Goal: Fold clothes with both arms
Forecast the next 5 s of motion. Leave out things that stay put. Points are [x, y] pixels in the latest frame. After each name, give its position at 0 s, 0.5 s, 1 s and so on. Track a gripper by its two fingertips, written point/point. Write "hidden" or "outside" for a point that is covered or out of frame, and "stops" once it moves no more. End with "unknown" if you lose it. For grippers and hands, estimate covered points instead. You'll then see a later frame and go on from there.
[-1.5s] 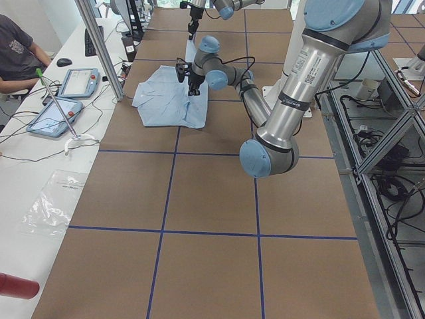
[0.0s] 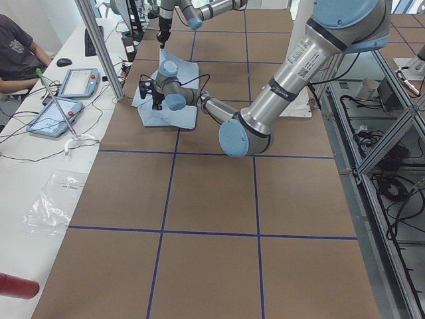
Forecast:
light blue shirt: [169, 92] [169, 93] [169, 95] [169, 95] [169, 95] [169, 95] [169, 95] [169, 95] [169, 95] [184, 90] [200, 84]
robot's left gripper: [154, 108]/[154, 108] [152, 112]/[152, 112] [152, 113]/[152, 112] [153, 117]/[151, 106] [153, 116]/[151, 101] [154, 113]/[151, 98] [154, 112]/[151, 97] [155, 114]/[152, 99] [155, 115]/[152, 100] stops
robot's right gripper: [163, 49]/[163, 49] [162, 52]/[162, 52] [162, 55]/[162, 55] [162, 60]/[166, 56] [177, 60]/[180, 55] [193, 66]/[195, 61] [197, 71]/[198, 66] [196, 68]/[196, 66] [197, 66]/[197, 66] [217, 57]/[217, 57] [246, 57]/[246, 57]

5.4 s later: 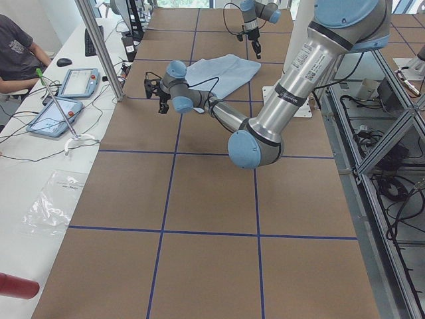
light blue shirt: [214, 79] [215, 80] [215, 80] [215, 80] [215, 80] [215, 80] [215, 80] [213, 81] [211, 82] [200, 88] [193, 92]
robot's left gripper: [160, 112]/[158, 97] [180, 106]/[178, 91] [202, 108]/[197, 95] [207, 113]/[202, 101] [206, 113]/[202, 103] [206, 113]/[202, 104] [205, 112]/[202, 105] [204, 108]/[204, 108] [192, 107]/[191, 107] [164, 106]/[164, 106] [146, 104]/[146, 104]
robot's right gripper: [259, 60]/[259, 59] [246, 59]/[243, 57] [230, 50]/[228, 48] [227, 48]/[225, 47] [226, 48]/[225, 46] stops

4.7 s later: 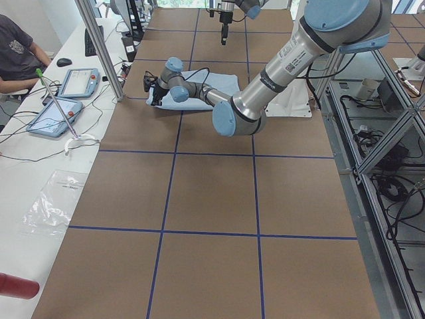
light blue shirt: [195, 91] [192, 92] [189, 94] stops
robot's left gripper: [154, 105]/[154, 105] [143, 101]/[143, 101] [142, 102]/[142, 101] [144, 103]/[144, 90] [161, 104]/[161, 91] [196, 108]/[193, 94] [226, 108]/[220, 95] [234, 112]/[227, 101] [235, 114]/[228, 103] stops

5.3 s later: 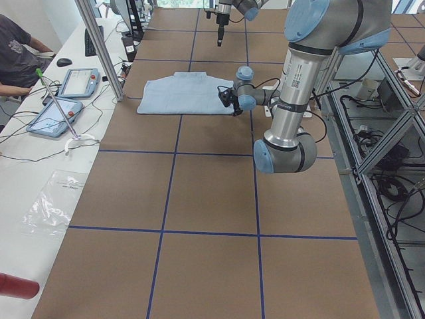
robot's left gripper: [234, 115]/[229, 106] [232, 112]/[230, 108] [231, 109]/[231, 109] [231, 104]/[231, 104] stops
robot's right gripper: [219, 48]/[219, 45] [219, 47]/[219, 45] [219, 47]/[219, 45] [219, 49]/[219, 46] [224, 64]/[226, 59] [227, 79]/[232, 72] [226, 84]/[234, 78] [227, 87]/[235, 80] [228, 88]/[236, 81] [231, 86]/[233, 85] [231, 86]/[233, 85]

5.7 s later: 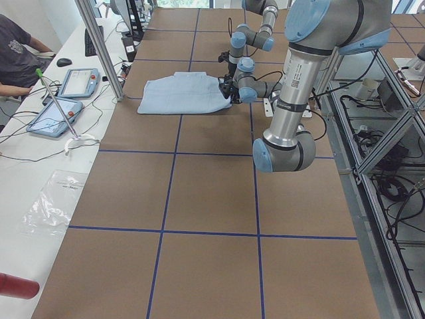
light blue shirt: [186, 94] [186, 94] [186, 94] [186, 94] [186, 94] [187, 94] [187, 94] [191, 94] [195, 93] [209, 94] [216, 94]
robot's left gripper: [231, 103]/[231, 103] [231, 103]/[231, 103] [231, 103]/[231, 103] [231, 103]/[231, 103] [231, 103]/[231, 103] [231, 103]/[231, 103] [231, 103]/[231, 103] [232, 102]/[232, 102] [240, 93]/[240, 93] [258, 83]/[258, 83] [263, 83]/[263, 83]
robot's right gripper: [228, 88]/[236, 81] [228, 88]/[236, 81] [229, 88]/[236, 82] [229, 88]/[237, 82] [231, 88]/[235, 84] [232, 87]/[234, 86] [233, 86]/[233, 86] [232, 83]/[233, 83] [237, 78]/[237, 78] [248, 70]/[248, 70] [252, 67]/[252, 67]

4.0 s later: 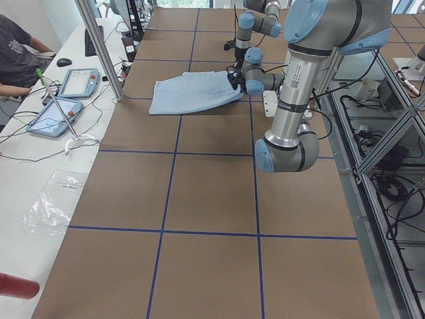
light blue shirt: [195, 93] [210, 94] [215, 94] [212, 95] [209, 96] [206, 95] [204, 95] [202, 95] stops
robot's left gripper: [241, 93]/[241, 92] [259, 83]/[259, 82] [262, 83]/[262, 83] [245, 83]/[245, 83] [225, 86]/[225, 85] [205, 91]/[205, 91] [192, 99]/[192, 99] [188, 105]/[187, 104] [184, 108]/[184, 108] [182, 109]/[180, 105] [175, 113]/[168, 100]
robot's right gripper: [238, 78]/[238, 78] [249, 69]/[249, 69] [251, 68]/[251, 67] [235, 66]/[235, 66] [217, 68]/[217, 67] [199, 70]/[199, 70] [189, 77]/[189, 77] [184, 83]/[185, 83] [184, 85]/[184, 85] [180, 86]/[184, 83] [178, 87]/[186, 81]

